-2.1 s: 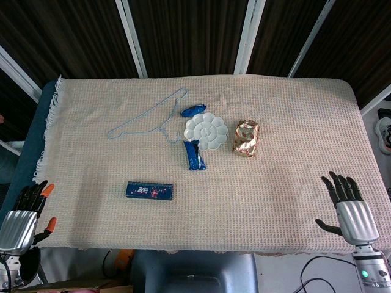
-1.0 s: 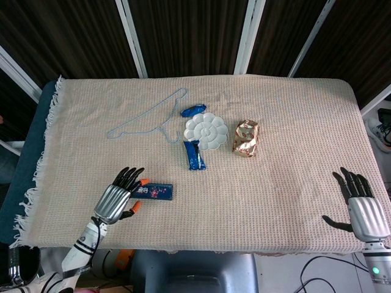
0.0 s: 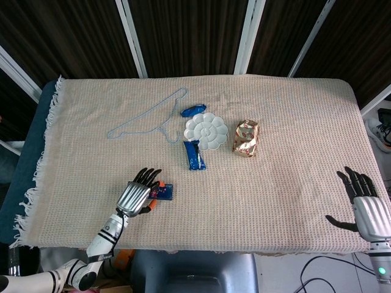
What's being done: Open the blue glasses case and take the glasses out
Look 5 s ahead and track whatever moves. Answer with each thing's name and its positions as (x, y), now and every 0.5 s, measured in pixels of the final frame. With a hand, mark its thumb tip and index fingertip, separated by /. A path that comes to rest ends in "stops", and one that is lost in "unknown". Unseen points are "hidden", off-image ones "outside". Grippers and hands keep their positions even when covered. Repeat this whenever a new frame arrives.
blue glasses case: (150, 190) (150, 191) (150, 191) (151, 189) (155, 183) (155, 183) (153, 183) (139, 183) (134, 194) (136, 206) (143, 215)
wire-frame glasses: hidden hidden hidden hidden (149, 191) (149, 191) (147, 191) (138, 192) (136, 201) (144, 206) (152, 210)
left robot hand: (155, 200)/(163, 185) (156, 200)/(163, 187) (156, 198)/(163, 188) (158, 189)/(164, 180) (159, 175)/(166, 151) (141, 183)/(149, 175) (126, 189)/(133, 183) (112, 198)/(119, 192) (112, 217)/(120, 212) (129, 232)/(141, 224) (146, 233)/(160, 223)
right robot hand: (326, 216)/(338, 172) (327, 215)/(338, 172) (326, 216)/(338, 172) (327, 216)/(339, 172) (330, 217)/(342, 172) (327, 220)/(338, 175) (325, 221)/(335, 177) (326, 221)/(337, 175) (325, 222)/(335, 177) (328, 222)/(340, 177) (332, 223)/(347, 176)

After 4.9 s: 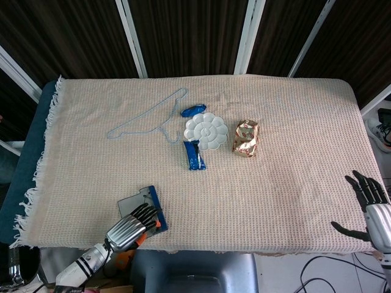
blue glasses case: (143, 214) (145, 216) (145, 216) (144, 217) (141, 219) (138, 221) (138, 225) stops
wire-frame glasses: (152, 210) (155, 212) (155, 212) (153, 212) (150, 210) (143, 210) (139, 212) stops
left robot hand: (145, 234)/(159, 225) (151, 214)/(166, 204) (157, 191)/(169, 186) (154, 186)/(163, 184) (140, 186)/(146, 188) (125, 189)/(129, 193) (114, 197)/(121, 200) (118, 201)/(124, 198) (134, 208)/(143, 196) (137, 211)/(144, 200) (138, 211)/(145, 201)
right robot hand: (332, 223)/(346, 176) (335, 222)/(350, 176) (336, 223)/(350, 177) (336, 222)/(350, 177) (334, 223)/(348, 177) (332, 223)/(346, 177) (329, 223)/(341, 178) (329, 224)/(341, 178) (327, 225)/(338, 179) (328, 225)/(340, 179) (329, 225)/(341, 179)

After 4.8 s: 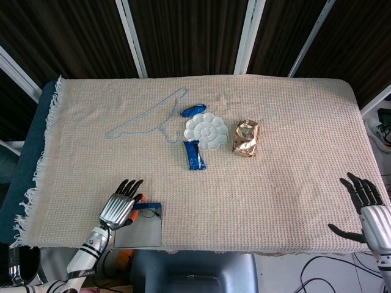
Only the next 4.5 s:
blue glasses case: (138, 225) (138, 225) (137, 225) (136, 224) (136, 217) (137, 201) (135, 188) (133, 182) (132, 175) (131, 169)
wire-frame glasses: (139, 213) (139, 213) (139, 213) (138, 212) (138, 205) (137, 191) (134, 188) (134, 208) stops
left robot hand: (137, 211)/(144, 200) (139, 211)/(145, 201) (139, 210)/(145, 202) (139, 209)/(143, 201) (138, 202)/(143, 194) (137, 187)/(141, 179) (133, 176)/(136, 167) (131, 168)/(133, 161) (128, 169)/(130, 150) (125, 170)/(128, 142)

